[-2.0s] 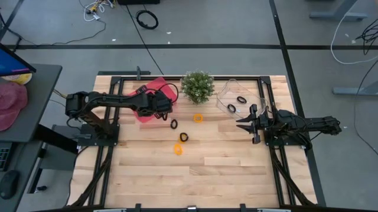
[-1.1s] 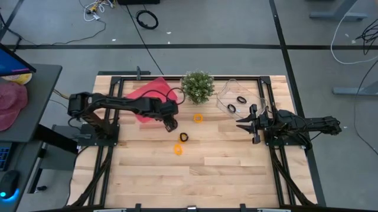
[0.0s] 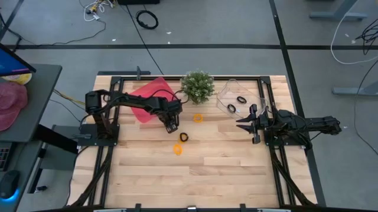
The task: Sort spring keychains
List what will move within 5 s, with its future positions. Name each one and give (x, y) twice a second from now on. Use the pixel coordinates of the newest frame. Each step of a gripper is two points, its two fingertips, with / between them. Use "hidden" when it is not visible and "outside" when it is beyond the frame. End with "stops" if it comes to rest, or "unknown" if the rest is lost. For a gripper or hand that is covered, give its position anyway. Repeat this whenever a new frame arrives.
black spring keychain: hidden hidden (165, 100) (167, 102) (171, 107) (175, 113) (176, 114) (177, 116) (177, 117) (179, 118) (179, 119)
robot's left gripper: (171, 122)/(171, 122) (172, 109)/(172, 110) (163, 96)/(163, 96) (162, 96)/(162, 96) (173, 107)/(173, 107) (176, 109)/(176, 109) (177, 111)/(177, 112) (178, 112)/(178, 113) (178, 113)/(178, 113) stops
robot's right gripper: (236, 125)/(236, 121) (236, 125)/(236, 121) (236, 125)/(236, 121) (236, 126)/(236, 123) (242, 123)/(242, 119) (263, 107)/(263, 103) (217, 107)/(217, 103) (186, 128)/(184, 114) (179, 130)/(177, 116) (177, 130)/(175, 118) (175, 126)/(174, 125)

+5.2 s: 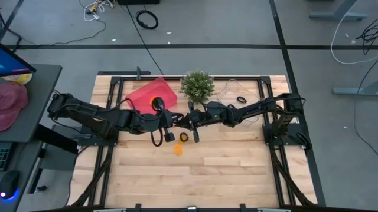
black spring keychain: (179, 120) (186, 113) (203, 103) (228, 91) (246, 85) (246, 88) (245, 92) (241, 96) (238, 98) stops
robot's left gripper: (181, 114)/(181, 115) (174, 107)/(175, 110) stops
robot's right gripper: (174, 125)/(174, 124) (182, 116)/(182, 115) (198, 104)/(198, 103) (223, 93)/(224, 92) (242, 85)/(244, 83) (242, 84)/(247, 81) (240, 91)/(245, 87) (243, 101)/(248, 98) (239, 98)/(244, 94) (233, 90)/(237, 86) (230, 92)/(234, 88)

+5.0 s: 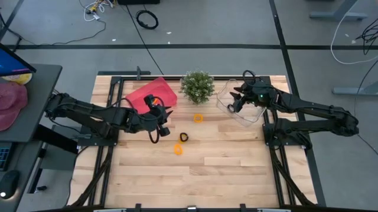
robot's left gripper: (171, 107)/(172, 110) (168, 104)/(169, 107) (160, 101)/(161, 104) (158, 102)/(158, 105) (156, 109)/(156, 112) (157, 116)/(156, 120) (164, 124)/(164, 127) (173, 127)/(173, 130) (181, 129)/(182, 131) (185, 132)/(185, 135) (186, 133)/(186, 134)
robot's right gripper: (230, 92)/(234, 88) (224, 97)/(226, 92) (221, 100)/(223, 94) (233, 110)/(233, 104) (245, 121)/(244, 115) (237, 128)/(236, 122) stops

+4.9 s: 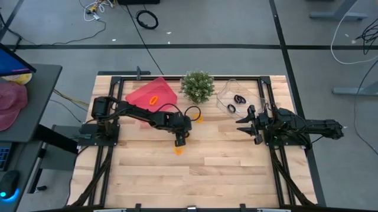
black spring keychain: (185, 135) hidden (181, 123) (173, 119) (168, 116) (168, 116) (170, 117) (173, 118) stops
robot's left gripper: (186, 133)/(186, 133) (187, 131)/(187, 131) (185, 123)/(186, 123) (171, 115)/(171, 115) (164, 111)/(164, 112) (167, 112)/(167, 112) (168, 112)/(168, 113) (171, 114)/(172, 114) (172, 115)/(172, 115) stops
robot's right gripper: (237, 128)/(236, 122) (237, 128)/(236, 122) (237, 128)/(235, 122) (237, 127)/(235, 123) (240, 124)/(238, 119) (241, 115)/(240, 110) (231, 114)/(230, 109) (204, 115)/(207, 105) (179, 118)/(183, 108) (173, 122)/(176, 112) (174, 131)/(174, 120)

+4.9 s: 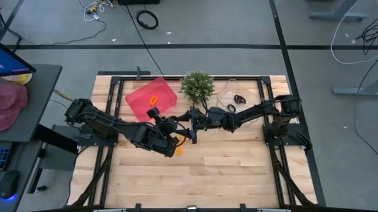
black spring keychain: (174, 120) (174, 120) (176, 120) (183, 116) (190, 113) (204, 106) (220, 100) (235, 93) (239, 91) stops
robot's left gripper: (173, 116)/(173, 117) (173, 116)/(174, 117) (173, 117)/(174, 118) (173, 117)/(174, 119) (170, 115)/(174, 122) (155, 111)/(160, 117) (153, 113)/(159, 119) (144, 105)/(150, 109) (152, 112)/(155, 116) (162, 121)/(163, 126) (156, 116)/(156, 121)
robot's right gripper: (174, 131)/(174, 119) (174, 129)/(174, 123) (176, 126)/(176, 125) (182, 122)/(182, 122) (190, 117)/(190, 117) (204, 110)/(204, 110) (225, 101)/(225, 101) (237, 96)/(237, 96) stops

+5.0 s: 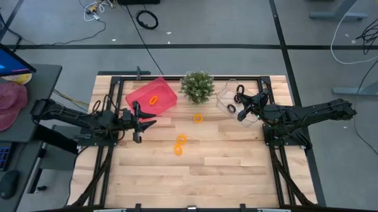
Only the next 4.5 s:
black spring keychain: (240, 90) (241, 89) (241, 90) (233, 102) (225, 106) stops
robot's right gripper: (239, 94)/(239, 94) (239, 93)/(240, 93) (239, 94)/(241, 93) (237, 96)/(243, 91) (237, 96)/(244, 91) (224, 107)/(229, 100) (206, 117)/(209, 110) (197, 126)/(198, 119) (194, 126)/(196, 122) (197, 124)/(197, 124)

